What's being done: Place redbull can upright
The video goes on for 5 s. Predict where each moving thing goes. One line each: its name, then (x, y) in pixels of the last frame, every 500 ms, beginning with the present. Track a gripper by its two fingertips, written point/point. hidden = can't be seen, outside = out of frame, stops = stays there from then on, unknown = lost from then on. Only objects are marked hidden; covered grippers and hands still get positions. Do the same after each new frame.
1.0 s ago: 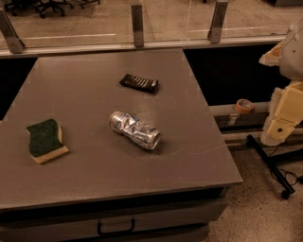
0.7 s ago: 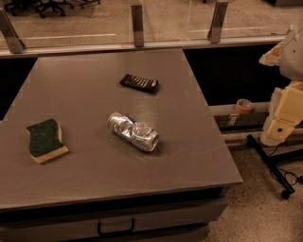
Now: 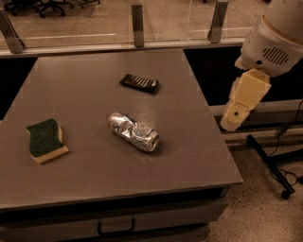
dented silver Red Bull can: (134, 132) (134, 131) (134, 131) (134, 131) (134, 131) (134, 131) (134, 131) (134, 132) (133, 132) (133, 121) (136, 99)
robot gripper: (227, 128)/(236, 65) (192, 117)/(217, 59) (189, 115)/(219, 59) (159, 127)/(190, 69) (136, 136)/(173, 80) (117, 144)/(162, 90) (98, 152)/(151, 100) (105, 146)/(140, 108) (115, 138)/(129, 116) (114, 126)/(128, 105) (114, 97)/(125, 81)

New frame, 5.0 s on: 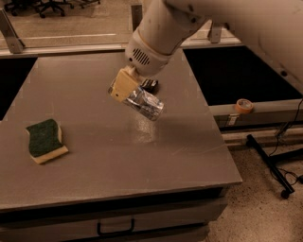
dented silver Red Bull can: (136, 99) (149, 85) (149, 82) (144, 84) (139, 86) (137, 94) (139, 99) (139, 103) (140, 110) (143, 110) (143, 110)
robot gripper: (114, 97)/(125, 81) (131, 82)/(138, 68) (135, 79)/(142, 64) (132, 81)/(140, 66) (129, 83)/(139, 68) (130, 91)/(139, 75) (133, 97)/(143, 81) (134, 102)/(143, 86) (135, 109)/(142, 90) (149, 125)/(144, 82) (165, 122)/(162, 74)

